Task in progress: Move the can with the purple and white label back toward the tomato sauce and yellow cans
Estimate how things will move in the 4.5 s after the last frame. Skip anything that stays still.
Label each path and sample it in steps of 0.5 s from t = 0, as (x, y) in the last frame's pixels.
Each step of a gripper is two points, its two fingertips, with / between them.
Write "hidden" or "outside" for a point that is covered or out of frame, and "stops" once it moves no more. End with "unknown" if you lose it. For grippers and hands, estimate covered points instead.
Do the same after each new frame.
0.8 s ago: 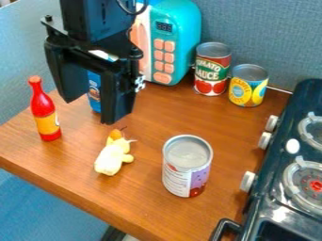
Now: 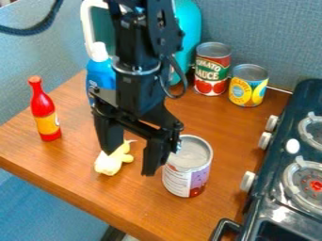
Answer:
can with purple and white label: (187, 166) (187, 166) (187, 166) (192, 163) (204, 155) (213, 141) (215, 129) (212, 124) stops
black robot gripper: (110, 153)/(148, 175) (124, 169)/(159, 190) (139, 181)/(174, 201) (155, 175)/(190, 195) (174, 159)/(208, 177) (186, 143)/(221, 158) (189, 126)/(226, 138) (179, 110)/(217, 121) (149, 102)/(192, 117) (90, 116)/(129, 135)

